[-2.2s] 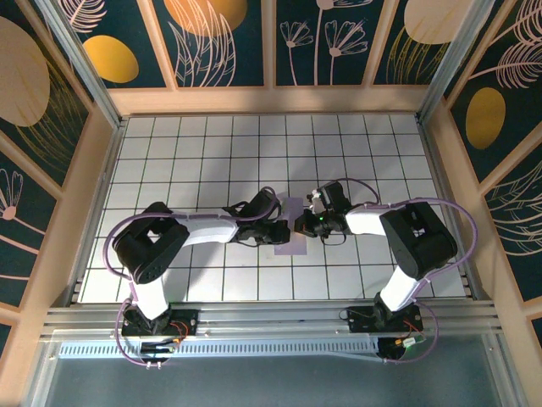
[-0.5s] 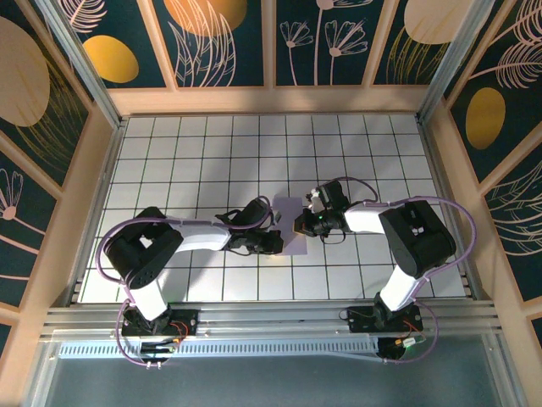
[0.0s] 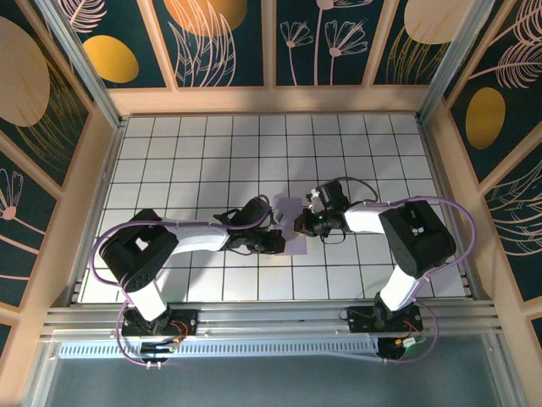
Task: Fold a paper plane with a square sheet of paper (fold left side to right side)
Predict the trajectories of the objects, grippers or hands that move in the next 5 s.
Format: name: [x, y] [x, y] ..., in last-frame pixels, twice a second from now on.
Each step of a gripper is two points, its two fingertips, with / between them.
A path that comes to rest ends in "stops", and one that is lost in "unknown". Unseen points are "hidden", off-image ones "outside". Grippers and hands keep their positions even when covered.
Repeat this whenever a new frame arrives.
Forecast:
purple paper sheet: [290, 226] [290, 226] [290, 226] [290, 226] [290, 226] [290, 226] [290, 226] [288, 226] [285, 225] [283, 224] [286, 200]
robot's left gripper: [283, 248]/[284, 248] [282, 251]/[282, 251] [281, 251]/[281, 251] [279, 253]/[279, 253] [269, 246]/[270, 245] [262, 226]/[271, 223] [274, 227]/[278, 226] [274, 223]/[274, 223] [271, 225]/[271, 225] [270, 224]/[270, 224] [260, 218]/[269, 215]
robot's right gripper: [294, 230]/[295, 230] [294, 230]/[295, 230] [294, 230]/[295, 230] [294, 230]/[294, 230] [292, 229]/[295, 229] [294, 202]/[308, 206] [301, 207]/[316, 213] [300, 212]/[312, 217] [288, 218]/[298, 223] [283, 218]/[290, 221] [289, 217]/[289, 217]

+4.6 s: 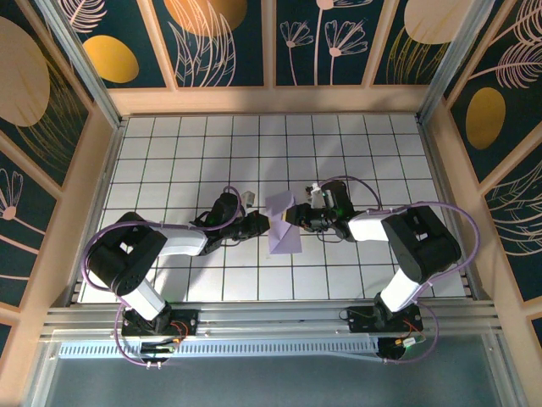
purple paper sheet: [283, 224] [287, 194] [288, 170] [284, 164] [281, 167] [278, 172] [267, 185] [255, 206] [258, 219] [264, 224] [264, 224]
robot's left gripper: [270, 224]/[270, 224] [255, 213]/[267, 208] [252, 192]/[264, 186] [271, 189]/[276, 185] [273, 186]/[275, 185] [271, 184]/[271, 184] [265, 200]/[265, 200] [254, 222]/[254, 222] [264, 230]/[265, 231] [280, 224]/[293, 226] [249, 199]/[268, 193]
robot's right gripper: [284, 218]/[290, 221] [290, 211]/[290, 211] [298, 166]/[298, 166] [294, 163]/[294, 163] [292, 166]/[292, 166] [297, 161]/[302, 164] [331, 168]/[355, 174] [354, 177]/[380, 186] [354, 181]/[380, 190] [349, 185]/[372, 193] [312, 203]/[320, 207]

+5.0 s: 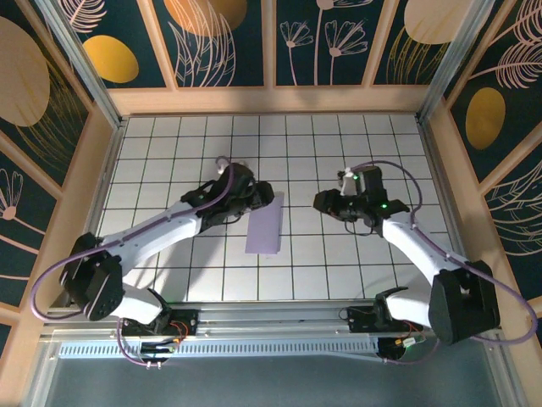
robot's left gripper: [250, 199]/[269, 193] [220, 209]/[237, 198] [218, 214]/[236, 202] [220, 218]/[239, 207] [237, 230]/[250, 223] [251, 231]/[259, 226] [254, 230]/[261, 226] [257, 230]/[263, 226] [260, 229]/[262, 227] stops
robot's right gripper: [313, 203]/[320, 206] [287, 220]/[288, 220] [279, 220]/[279, 220] [278, 227]/[278, 227] [282, 226]/[282, 226] [286, 226]/[286, 226] [286, 226]/[286, 226] [286, 226]/[286, 226] [286, 226]/[286, 226] [288, 215]/[300, 215] [274, 253]/[289, 239]

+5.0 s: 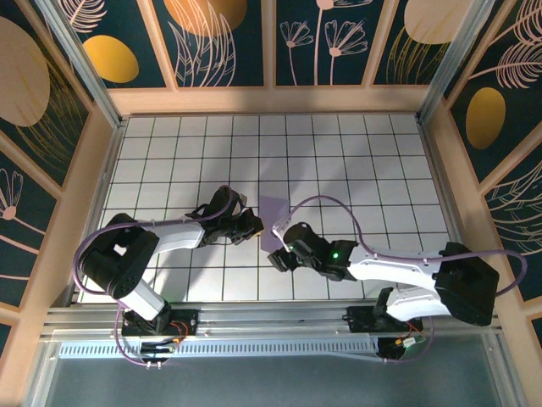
robot's left gripper: [263, 229]/[263, 229] [264, 229]/[264, 229] [263, 230]/[263, 230] [253, 227]/[262, 221] [241, 203]/[252, 198] [260, 200]/[265, 198] [273, 216]/[275, 215] stops
robot's right gripper: [274, 253]/[289, 239] [268, 262]/[280, 246] [263, 248]/[267, 243] [266, 249]/[267, 249] [267, 248]/[268, 248] [271, 251]/[271, 251] [271, 249]/[271, 249] [278, 243]/[279, 243] [282, 237]/[282, 237] stops

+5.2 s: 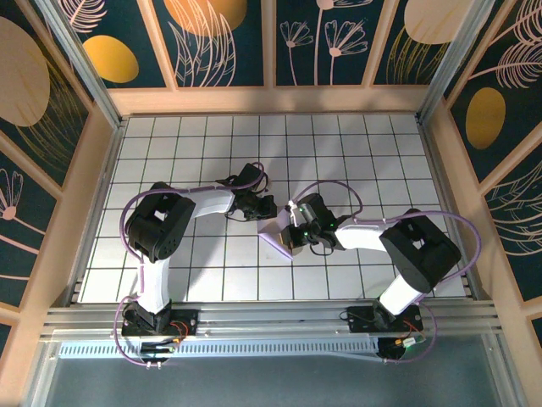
robot's left gripper: [273, 216]/[274, 216] [273, 216]/[274, 216] [273, 216]/[274, 216] [273, 216]/[274, 216] [273, 216]/[274, 216] [273, 216]/[277, 215] [256, 200]/[263, 199] [260, 236]/[264, 235] [267, 236]/[270, 234] stops

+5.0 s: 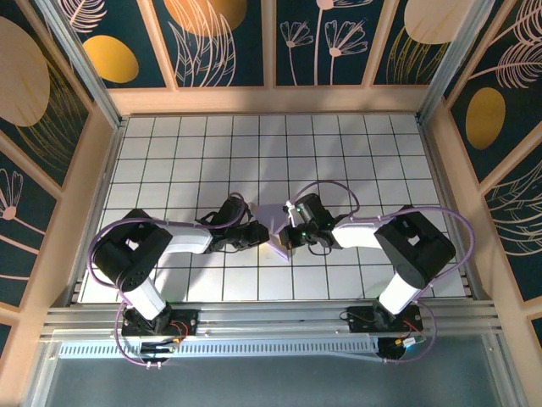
robot's left gripper: [265, 238]/[268, 237] [265, 238]/[267, 237] [265, 238]/[267, 237] [265, 237]/[267, 237] [265, 237]/[267, 237] [265, 237]/[267, 237] [265, 237]/[267, 237] [265, 237]/[268, 236] [266, 226]/[268, 226] [277, 243]/[279, 242] [278, 246]/[279, 245]
robot's right gripper: [281, 239]/[281, 239] [280, 239]/[283, 238] [287, 232]/[294, 231] [279, 248]/[279, 248] [279, 254]/[279, 254] [281, 258]/[281, 258] stops

